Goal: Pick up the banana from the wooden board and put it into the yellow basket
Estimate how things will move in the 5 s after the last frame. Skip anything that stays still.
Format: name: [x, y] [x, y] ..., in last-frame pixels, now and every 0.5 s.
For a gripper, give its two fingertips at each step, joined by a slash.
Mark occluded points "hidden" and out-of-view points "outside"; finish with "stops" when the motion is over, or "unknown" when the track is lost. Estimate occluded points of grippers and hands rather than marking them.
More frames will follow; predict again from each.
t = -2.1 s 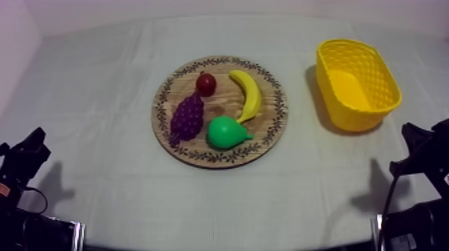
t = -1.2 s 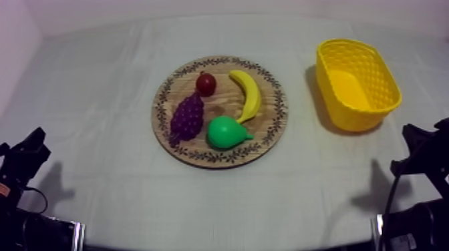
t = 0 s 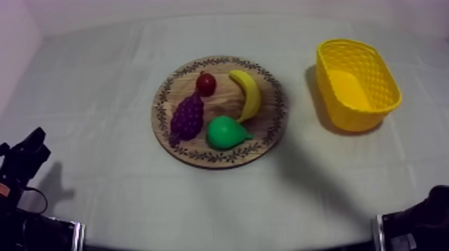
yellow toy banana: [249, 95] [249, 95] [249, 95] [249, 95] [249, 95] [249, 95] [249, 95] [249, 95] [247, 94] [255, 72] [293, 34]
robot's right gripper: outside [237, 53]/[238, 53] [253, 74]/[253, 74] [249, 78]/[265, 76] [229, 94]/[274, 83] [234, 92]/[277, 83] [231, 99]/[272, 89] [229, 96]/[266, 86] [238, 95]/[253, 91] [239, 88]/[254, 84] [273, 27]/[290, 24]

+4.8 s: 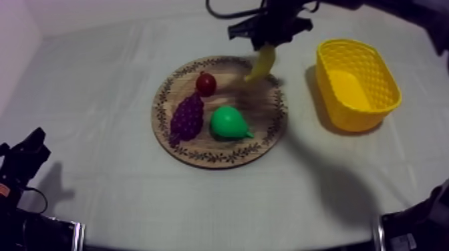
yellow toy banana: [264, 50] [337, 10] [391, 39] [382, 61] [370, 75] [366, 81] [362, 86] [359, 91] stops
green toy pear: [229, 123] [227, 133] [228, 128] [227, 130] stops
robot's right gripper: [252, 53]/[268, 49] [320, 9]/[338, 7] [381, 36]/[396, 36] [374, 58]/[389, 59] [358, 74]/[374, 74] [353, 78]/[371, 79] [344, 80]/[378, 80] [342, 79]/[379, 79] [359, 68]/[373, 67] [382, 76]/[383, 76] [397, 127]/[397, 127]

